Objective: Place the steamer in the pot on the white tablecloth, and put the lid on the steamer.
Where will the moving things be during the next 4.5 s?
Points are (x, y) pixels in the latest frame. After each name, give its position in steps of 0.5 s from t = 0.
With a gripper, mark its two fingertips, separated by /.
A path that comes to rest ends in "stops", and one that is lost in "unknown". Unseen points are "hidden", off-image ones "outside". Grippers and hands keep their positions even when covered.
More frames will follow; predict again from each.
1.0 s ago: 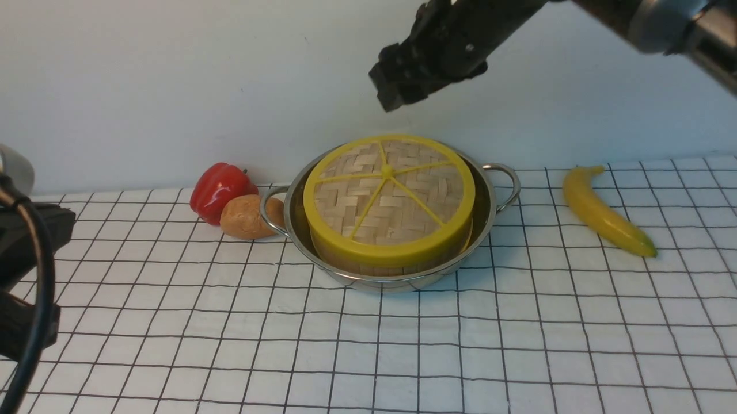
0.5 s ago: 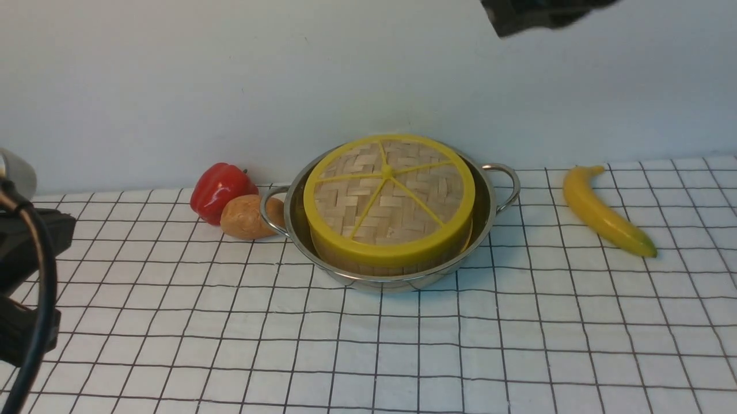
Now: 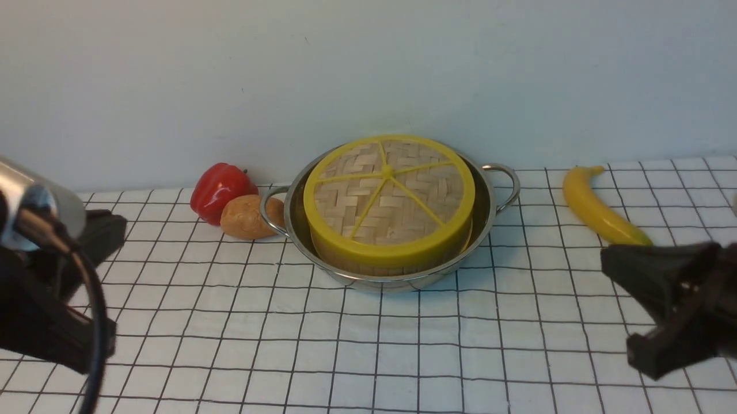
robot's left gripper: (102, 225)/(109, 229) (138, 250)/(145, 251) (135, 247)/(145, 250) (135, 248)/(147, 250) (134, 248)/(150, 251) (133, 248)/(152, 252) (110, 240)/(133, 245) outside (10, 407)/(46, 409) (9, 408)/(48, 410)
robot's right gripper: (613, 242)/(613, 242) (641, 250)/(642, 249) (639, 251)/(644, 248) outside outside outside outside stops

